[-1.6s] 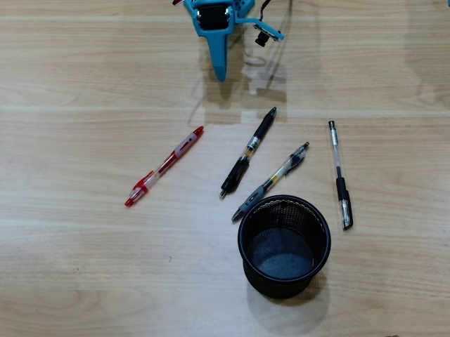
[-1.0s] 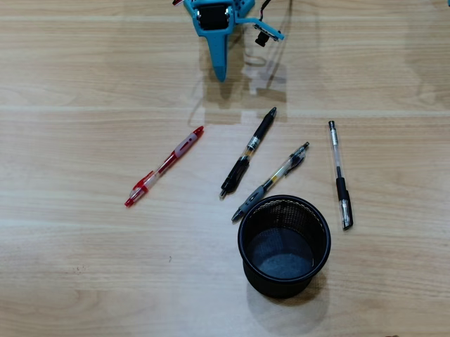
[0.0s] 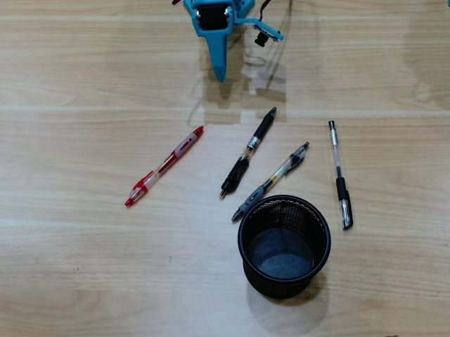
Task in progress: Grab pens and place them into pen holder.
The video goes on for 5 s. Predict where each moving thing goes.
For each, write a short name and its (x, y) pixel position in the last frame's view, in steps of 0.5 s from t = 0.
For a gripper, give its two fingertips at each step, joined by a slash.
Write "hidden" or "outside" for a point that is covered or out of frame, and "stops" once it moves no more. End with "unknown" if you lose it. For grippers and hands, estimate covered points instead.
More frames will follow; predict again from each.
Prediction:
red pen: (165, 166) (165, 166) (165, 166) (165, 166) (165, 166) (165, 166) (165, 166) (165, 166) (166, 168) (174, 173) (167, 151)
blue robot gripper: (220, 79)/(221, 81) outside outside outside outside (206, 113)/(213, 115) (173, 136)/(182, 139) (156, 151)/(167, 155) (156, 157)/(175, 162) (164, 168)/(179, 173) (160, 147)/(174, 151)

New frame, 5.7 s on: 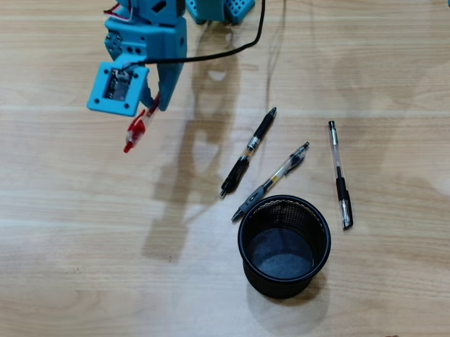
red pen: (150, 111) (217, 130) (284, 146) (294, 148) (283, 215) (282, 231) (286, 242) (290, 252) (292, 256) stops
blue robot gripper: (150, 107)/(162, 110) (207, 134)/(222, 130) (268, 157)/(285, 150) (282, 166)/(300, 164) (274, 224)/(290, 222) (269, 238)/(292, 233) (258, 191)/(276, 188) (248, 143)/(259, 142) (237, 117)/(245, 117) (230, 101)/(238, 101) (231, 95)/(238, 95)

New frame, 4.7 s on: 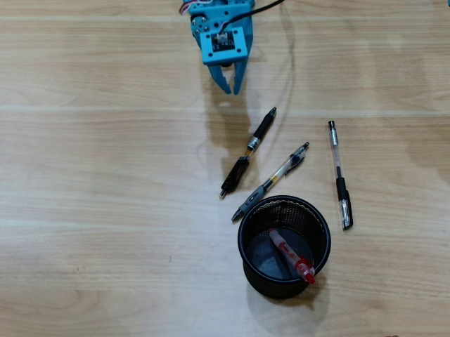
black retractable pen: (248, 153) (248, 153) (248, 153) (248, 153) (249, 153) (248, 152) (242, 144) (230, 113) (225, 95) (236, 53) (260, 65)
clear pen with grey grip: (271, 182) (271, 182) (271, 182) (271, 182) (271, 182) (270, 181) (266, 177) (261, 173) stops
blue robot gripper: (229, 93)/(236, 94) (243, 111)/(250, 111) (255, 140)/(265, 139) (246, 148)/(260, 149) (243, 153)/(259, 154) (239, 154)/(256, 156) (234, 147)/(247, 149) (222, 116)/(237, 118) (218, 98)/(235, 96) (226, 59)/(247, 55) (249, 77)/(271, 72)

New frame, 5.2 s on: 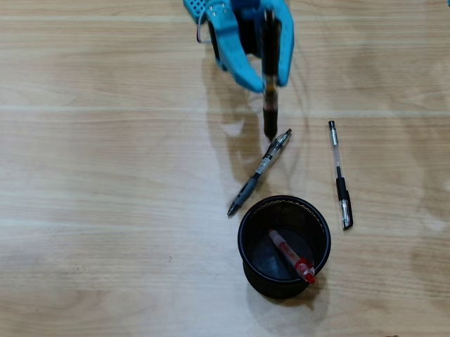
red pen: (292, 256) (292, 256) (277, 259) (264, 261) (265, 263) stops
black retractable pen: (270, 75) (319, 187) (302, 226) (289, 258) (288, 261) stops
blue robot gripper: (260, 91)/(282, 86) (308, 201)/(326, 194) (288, 217)/(313, 209) (273, 219)/(300, 211) (280, 160)/(289, 159) (256, 139)/(264, 140) (262, 137)/(269, 138) (262, 153)/(273, 154) (255, 162)/(269, 164) (249, 170)/(266, 171) (245, 176)/(260, 177)

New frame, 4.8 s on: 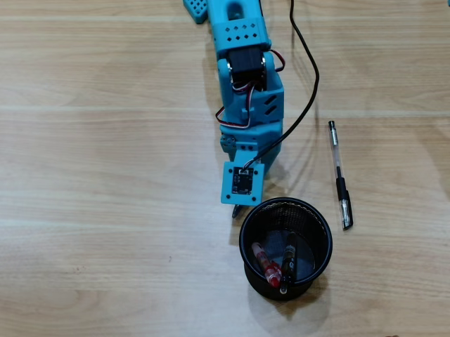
red pen: (266, 265) (266, 265) (266, 265) (266, 265) (266, 265) (266, 265) (270, 265) (276, 265) stops
black retractable pen: (289, 263) (289, 263) (289, 263) (289, 263) (289, 263) (289, 263) (293, 262) (299, 261) (303, 260) stops
clear pen with grey grip: (258, 171) (247, 169) (226, 158) (233, 130) (275, 110) (296, 154) (292, 207) (281, 236) (274, 254) stops
blue robot gripper: (246, 174)/(264, 176) (239, 176)/(251, 178) (218, 164)/(231, 167) (227, 131)/(242, 132) (268, 118)/(287, 114) (289, 162)/(308, 157) (285, 206)/(306, 201) (273, 223)/(298, 216) (283, 208)/(298, 205) (304, 138)/(311, 137) (326, 117)/(333, 116)

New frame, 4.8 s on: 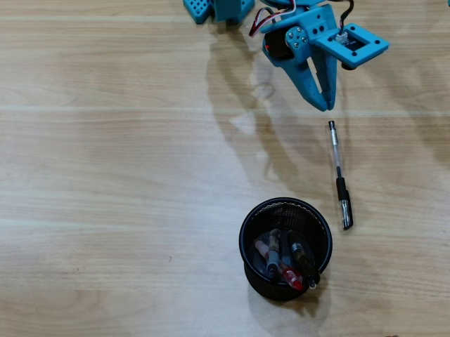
clear capped pen with black grip: (340, 176) (340, 176) (340, 176) (340, 176) (340, 176) (340, 176) (342, 175) (347, 168) (327, 132) (315, 86) (291, 29)
blue robot gripper: (324, 110)/(330, 110) (330, 126)/(337, 125) (335, 142)/(343, 140) (333, 151)/(345, 149) (328, 158)/(346, 156) (326, 166)/(348, 163) (334, 174)/(353, 168) (338, 165)/(350, 160) (318, 129)/(331, 124) (303, 86)/(317, 80) (280, 34)/(296, 27)

